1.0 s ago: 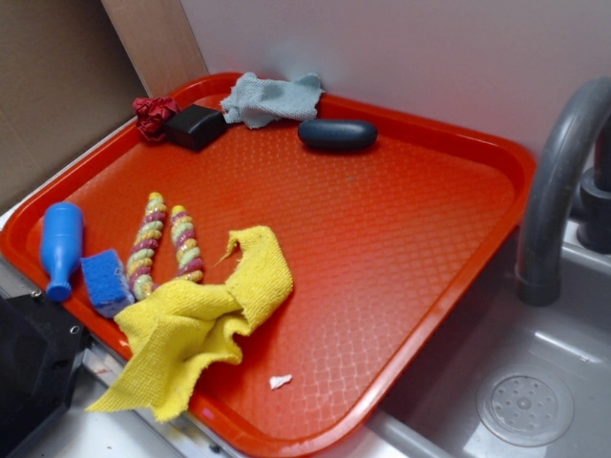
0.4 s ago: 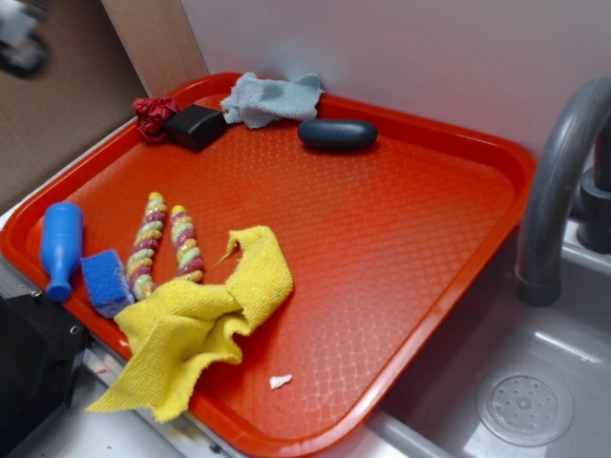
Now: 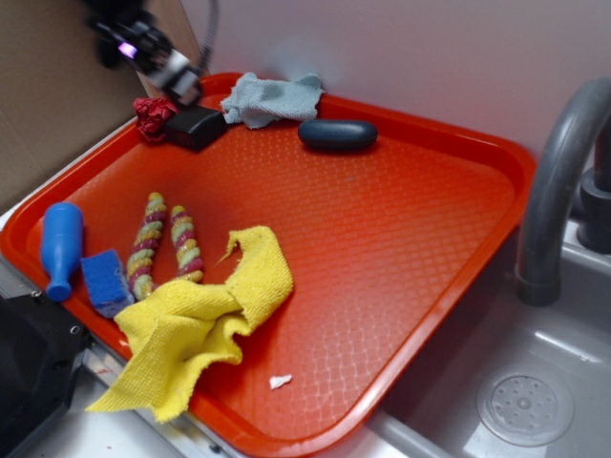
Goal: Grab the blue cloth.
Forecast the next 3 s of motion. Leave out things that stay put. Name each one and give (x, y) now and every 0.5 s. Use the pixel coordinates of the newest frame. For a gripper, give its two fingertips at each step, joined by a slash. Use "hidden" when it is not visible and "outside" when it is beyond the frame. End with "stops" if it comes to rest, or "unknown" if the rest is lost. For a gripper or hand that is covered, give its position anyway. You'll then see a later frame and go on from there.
light blue cloth: (272, 99) (272, 99) (271, 99) (265, 97) (239, 96) (200, 82) (186, 60)
robot's right gripper: (146, 58)/(184, 87) (176, 67)/(212, 95) (232, 81)/(267, 111) (276, 84)/(301, 107) (252, 98)/(266, 107) (189, 57)/(200, 63) (211, 43)/(222, 50)

